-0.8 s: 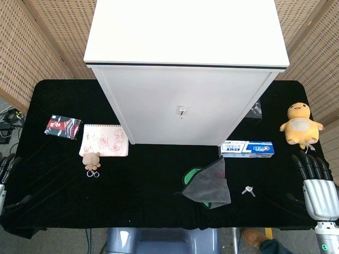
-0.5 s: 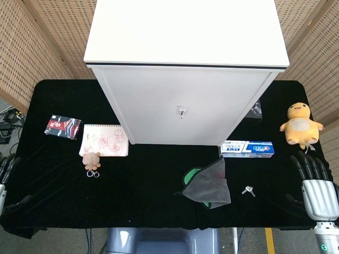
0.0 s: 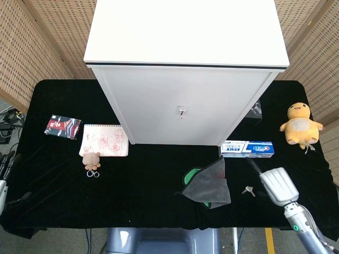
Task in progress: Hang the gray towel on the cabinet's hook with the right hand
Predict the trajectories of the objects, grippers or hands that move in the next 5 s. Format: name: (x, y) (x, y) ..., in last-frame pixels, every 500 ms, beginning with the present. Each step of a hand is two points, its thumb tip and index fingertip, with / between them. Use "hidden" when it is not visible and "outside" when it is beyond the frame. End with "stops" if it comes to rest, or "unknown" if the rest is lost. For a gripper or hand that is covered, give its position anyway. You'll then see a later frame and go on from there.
gray towel with green lining: (207, 185) (207, 185) (207, 185) (207, 185) (207, 184) (204, 183) (198, 181) (192, 178) (187, 172) (188, 157) (191, 157)
left robot hand: (30, 193)/(20, 155) (33, 189)/(25, 151) stops
right robot hand: (259, 193)/(247, 158) (222, 197)/(203, 171) (209, 204)/(192, 178) (204, 204)/(187, 182) (197, 196)/(191, 185) (195, 193)/(190, 182) (189, 181)/(186, 166) (187, 167)/(186, 152) (186, 154)/(187, 139) (189, 141)/(192, 127) (192, 140)/(195, 126)

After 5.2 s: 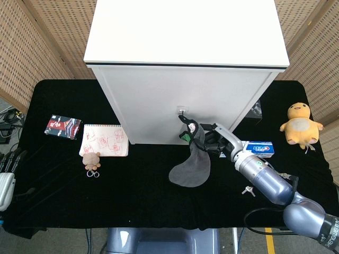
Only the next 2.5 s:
gray towel with green lining: (193, 157) (197, 158) (193, 159) (184, 156) stops
right robot hand: (194, 140)/(197, 126) (198, 140)/(201, 127) (197, 146)/(198, 127) (195, 155)/(196, 120) (208, 169)/(207, 136) (244, 181)/(238, 150)

